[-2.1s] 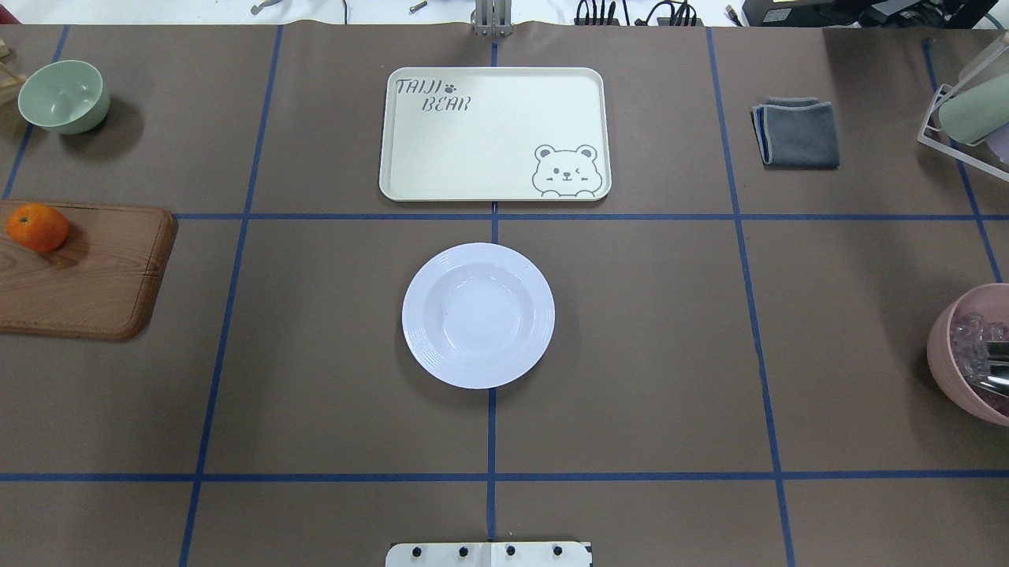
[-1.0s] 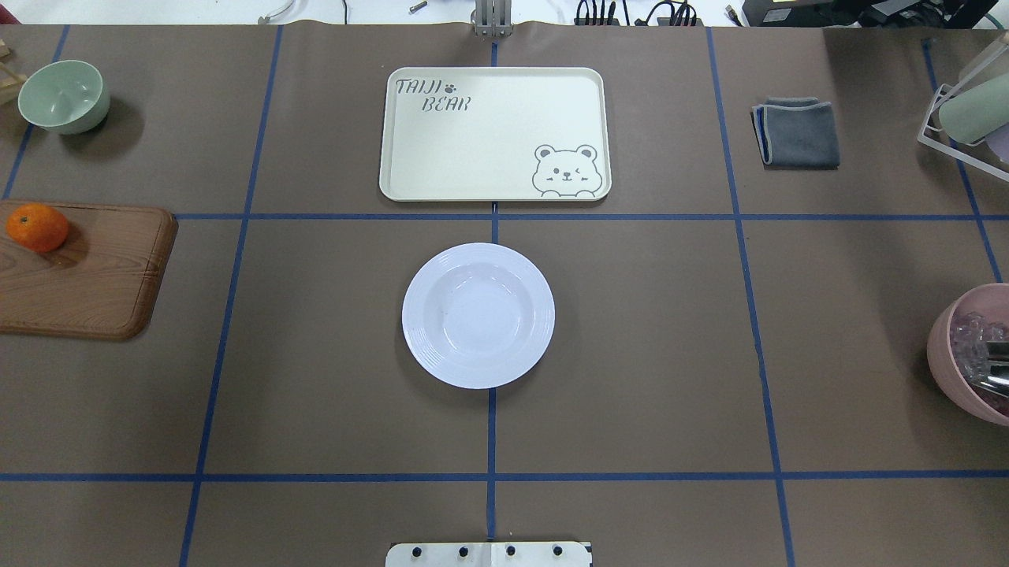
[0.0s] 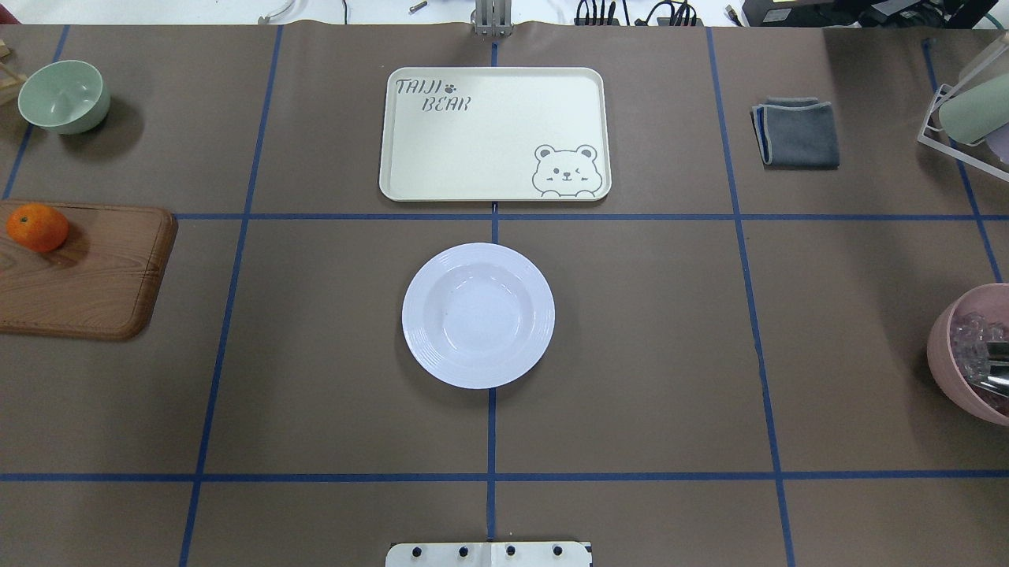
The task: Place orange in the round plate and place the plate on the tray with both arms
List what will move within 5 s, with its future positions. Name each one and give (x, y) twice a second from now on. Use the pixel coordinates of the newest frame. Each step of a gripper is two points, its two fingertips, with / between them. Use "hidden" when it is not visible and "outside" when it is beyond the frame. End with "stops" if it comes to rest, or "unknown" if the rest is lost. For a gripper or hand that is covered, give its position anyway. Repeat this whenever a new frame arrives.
orange: (36, 227) (36, 227) (36, 227) (36, 227) (36, 227) (39, 225) (43, 223) (47, 220) (75, 195) (210, 181) (366, 222)
robot's left gripper: outside outside outside outside/(9, 209) outside/(37, 217) outside/(52, 217) (7, 216)/(63, 223) (16, 220)/(60, 225) (54, 187)/(98, 190) (188, 175)/(237, 167) (343, 225)/(393, 214)
robot's right gripper: outside outside outside outside outside outside outside outside outside (1007, 185)/outside (998, 183)/outside

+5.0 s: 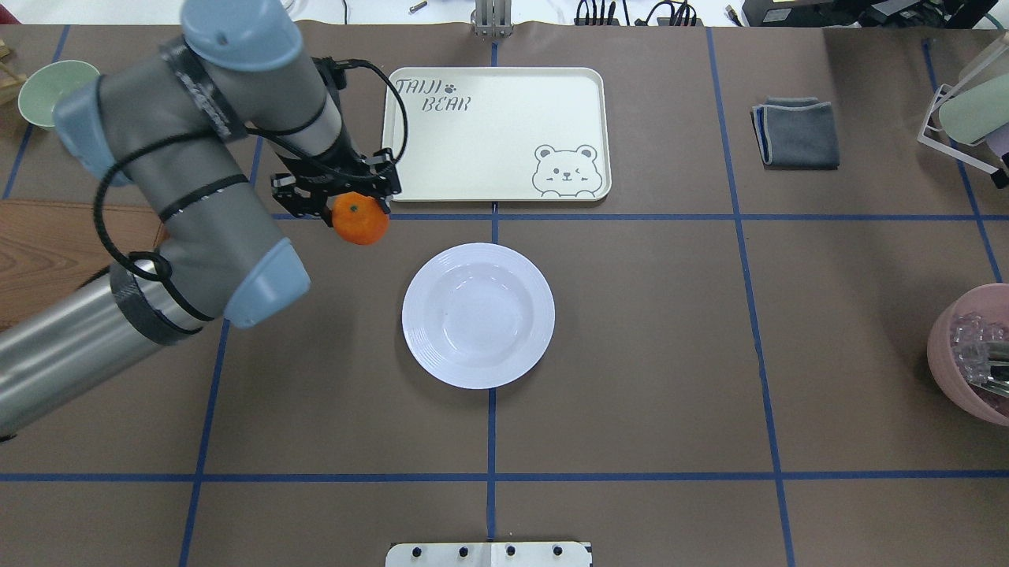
orange: (360, 217) (434, 268) (475, 297) (482, 308) stops
robot's left gripper: (333, 218)/(382, 207) (417, 276)/(465, 266) (451, 296)/(497, 288) (458, 306)/(503, 299) (454, 304)/(510, 295) (438, 289)/(499, 279) (329, 239)/(395, 230) (193, 174)/(260, 174) (124, 144)/(192, 148) stops
robot's right gripper: (999, 183)/outside (991, 187)/outside (991, 188)/outside (992, 189)/outside (991, 190)/outside (946, 192)/(1006, 180) (817, 216)/(872, 217) (678, 252)/(731, 263) (590, 280)/(639, 293) (553, 281)/(594, 304) (529, 281)/(563, 310)

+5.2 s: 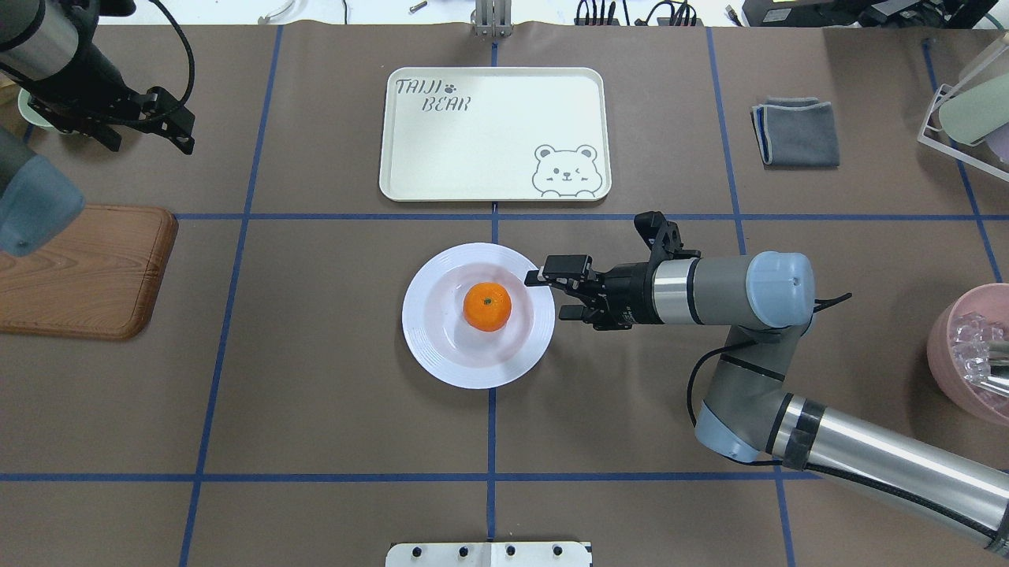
orange: (487, 307) (487, 307) (487, 307) (487, 307) (487, 307) (487, 307) (485, 303) (483, 298) (479, 291) (473, 280) (466, 270)
round white plate: (478, 315) (478, 315) (478, 315) (478, 315) (478, 315) (478, 315) (476, 314) (473, 312) (472, 307) (476, 296) (479, 285)
robot's right gripper: (525, 280)/(557, 312) (529, 281)/(560, 313) (528, 285)/(560, 317) (522, 293)/(553, 326) (520, 300)/(549, 330) (518, 305)/(545, 332) (517, 311)/(540, 334) (525, 322)/(533, 330) (527, 323)/(530, 327) (528, 311)/(529, 313) (537, 297)/(538, 299)

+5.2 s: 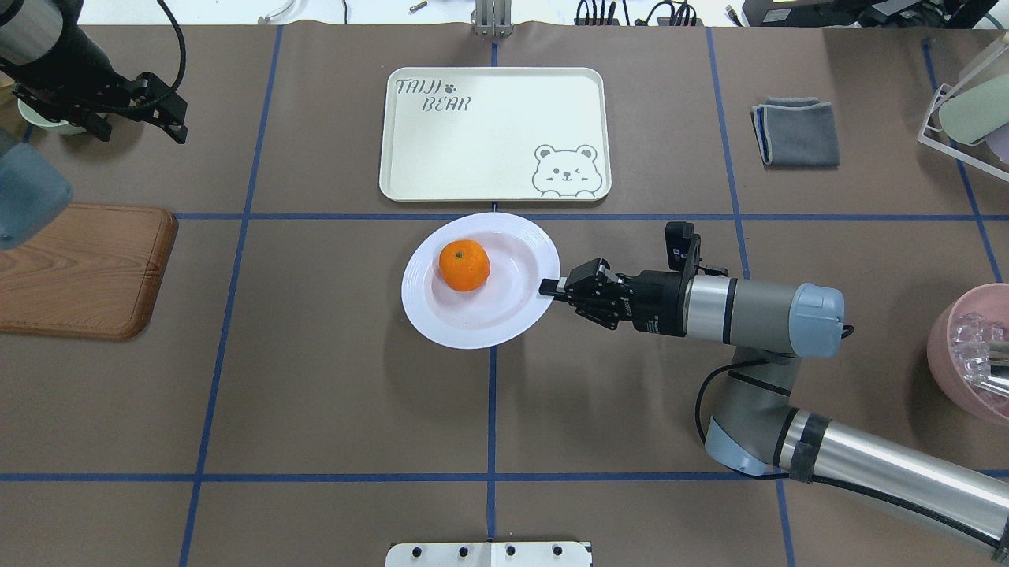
orange: (464, 265) (470, 195) (484, 138) (501, 123) (496, 119) (490, 114) (495, 115) stops
round white plate: (481, 280) (484, 212) (493, 153) (506, 136) (500, 132) (493, 128) (495, 129) stops
robot's left gripper: (110, 133)/(181, 136) (100, 126)/(171, 129) (91, 123)/(163, 125) (73, 115)/(149, 117) (66, 111)/(143, 113) (64, 110)/(141, 111) (61, 106)/(138, 109) (59, 104)/(136, 107) (58, 103)/(135, 106) (37, 88)/(113, 99) outside/(70, 87)
robot's right gripper: (538, 287)/(539, 289) (541, 225)/(541, 228) (528, 167)/(529, 170) (543, 159)/(543, 161) (530, 149)/(531, 152) (518, 154)/(519, 157) (518, 155)/(520, 162) (529, 156)/(545, 200) (566, 201)/(589, 243) (629, 180)/(668, 205) (731, 137)/(780, 141)

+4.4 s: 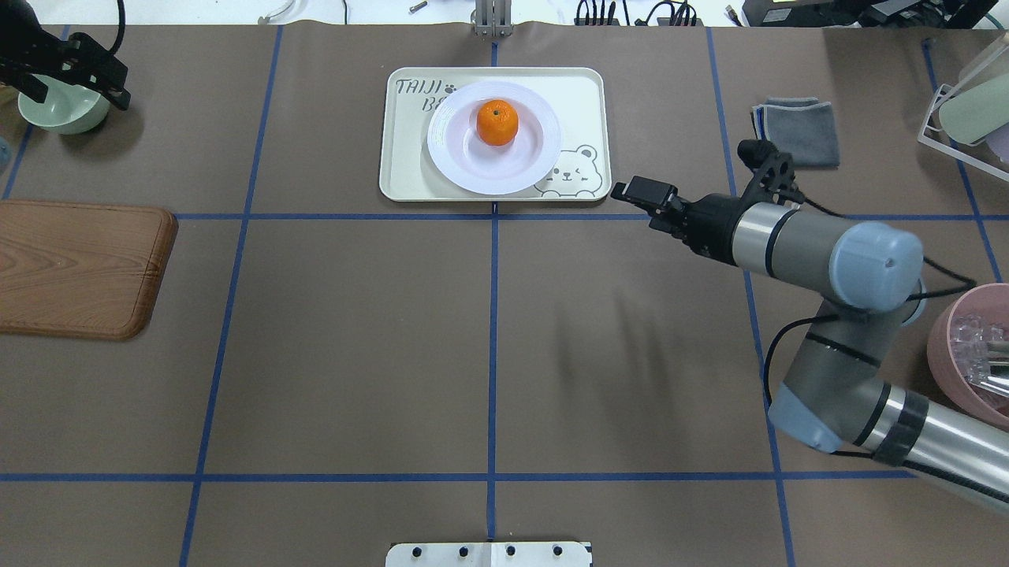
robot's left gripper: (45, 94)/(121, 102) (8, 74)/(82, 91) outside outside outside outside outside outside outside outside outside
robot's right gripper: (615, 190)/(650, 218) (705, 147)/(753, 154) (855, 122)/(907, 114) (1007, 126)/outside outside outside outside outside outside outside outside

